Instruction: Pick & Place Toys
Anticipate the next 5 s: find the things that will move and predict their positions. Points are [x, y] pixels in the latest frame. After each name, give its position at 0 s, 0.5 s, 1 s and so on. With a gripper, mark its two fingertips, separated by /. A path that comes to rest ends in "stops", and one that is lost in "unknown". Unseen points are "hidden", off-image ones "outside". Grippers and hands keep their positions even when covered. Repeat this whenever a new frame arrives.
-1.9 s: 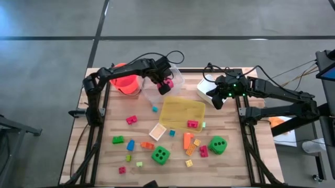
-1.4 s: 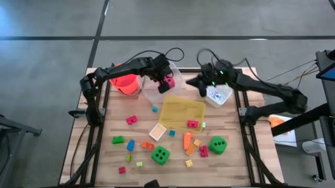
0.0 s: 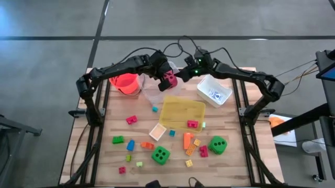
pink foam die: [170, 80] [169, 80] [168, 81] [167, 81] [164, 84] [163, 86] [163, 86] [163, 86] [163, 86] [164, 85] [164, 82]
robot's left gripper: [165, 73]/[170, 84] [165, 73]/[170, 84] [166, 73]/[171, 83] [166, 72]/[172, 82] [167, 72]/[172, 82] [163, 73]/[168, 83] [145, 89]/[152, 99] [140, 114]/[145, 120] [137, 108]/[143, 111] [150, 100]/[153, 102] [147, 96]/[150, 98]
robot's right gripper: [174, 75]/[174, 75] [170, 78]/[170, 78] [170, 78]/[170, 78] [171, 77]/[171, 77] [166, 80]/[166, 80] [170, 80]/[170, 80] [182, 89]/[182, 89] [191, 101]/[191, 101] [196, 114]/[196, 114] [193, 112]/[193, 112] [193, 111]/[193, 111]

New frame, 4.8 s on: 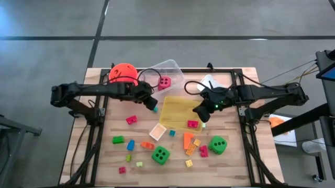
robot's left gripper: [148, 98]/[151, 100] [145, 94]/[149, 95] [150, 115]/[152, 118] [149, 119]/[151, 122] stops
robot's right gripper: [193, 111]/[193, 111] [193, 110]/[193, 110] [203, 119]/[203, 119] [210, 133]/[210, 133] [197, 144]/[199, 142] [197, 146]/[198, 140] [197, 144]/[199, 138] [198, 146]/[200, 140] [197, 147]/[199, 141] [195, 146]/[198, 140] [194, 145]/[196, 139]

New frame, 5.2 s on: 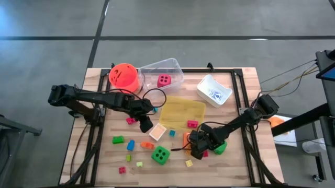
robot's left gripper: [149, 120]/[151, 123] [149, 120]/[151, 123] [150, 120]/[151, 123] [148, 123]/[150, 126] [143, 126]/[144, 129] [143, 125]/[144, 128] [143, 125]/[144, 128] [146, 127]/[149, 131] [143, 136]/[143, 144] [146, 138]/[144, 148] [147, 139]/[145, 149]
robot's right gripper: [194, 144]/[196, 140] [195, 146]/[197, 143] [194, 131]/[196, 128] [192, 115]/[194, 112] [193, 117]/[194, 114] [193, 118]/[194, 114] [192, 117]/[195, 111] [194, 111]/[198, 106] [195, 115]/[199, 110] [194, 120]/[198, 114] [194, 120]/[198, 114]

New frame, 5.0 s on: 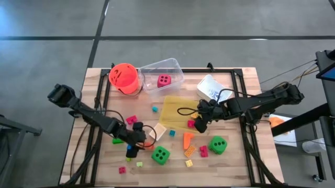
orange brick: [148, 145] [148, 145] [148, 145] [148, 145] [151, 139] [156, 130] [160, 120] [167, 117] stops
robot's left gripper: [147, 139]/[145, 149] [147, 139]/[145, 149] [148, 140]/[145, 149] [148, 141]/[147, 149] [148, 144]/[147, 148] [145, 141]/[144, 146] [157, 122]/[157, 126] [170, 110]/[171, 113] [170, 116]/[171, 119] [167, 116]/[168, 119] [167, 116]/[169, 119]

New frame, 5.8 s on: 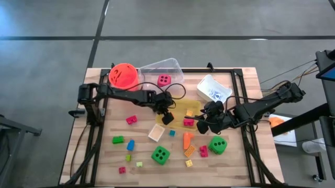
pink brick: [131, 120] [131, 120] [131, 120] [131, 120] [131, 120] [131, 120] [131, 120] hidden hidden [161, 112] [162, 114]
robot's left gripper: [168, 111]/[173, 119] [168, 106]/[172, 114] [151, 104]/[156, 110] [126, 116]/[132, 121] [126, 117]/[132, 124] [129, 111]/[135, 122] [130, 115]/[134, 125] [131, 119]/[133, 123] [139, 117]/[141, 121] [162, 111]/[164, 115] [162, 116]/[164, 120]

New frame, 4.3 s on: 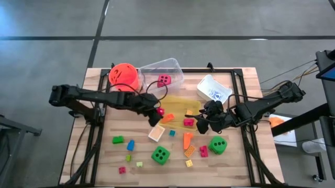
pink brick: [159, 111] [162, 113] [162, 115] [162, 115] [162, 116] [163, 121] stops
robot's left gripper: [160, 113]/[163, 116] [162, 116]/[164, 119] [161, 117]/[164, 120] [161, 117]/[163, 120] [160, 115]/[164, 122] [160, 114]/[165, 122] [133, 114]/[138, 124] [114, 133]/[118, 143] [116, 134]/[119, 144] [116, 135]/[119, 141] [121, 138]/[123, 143]

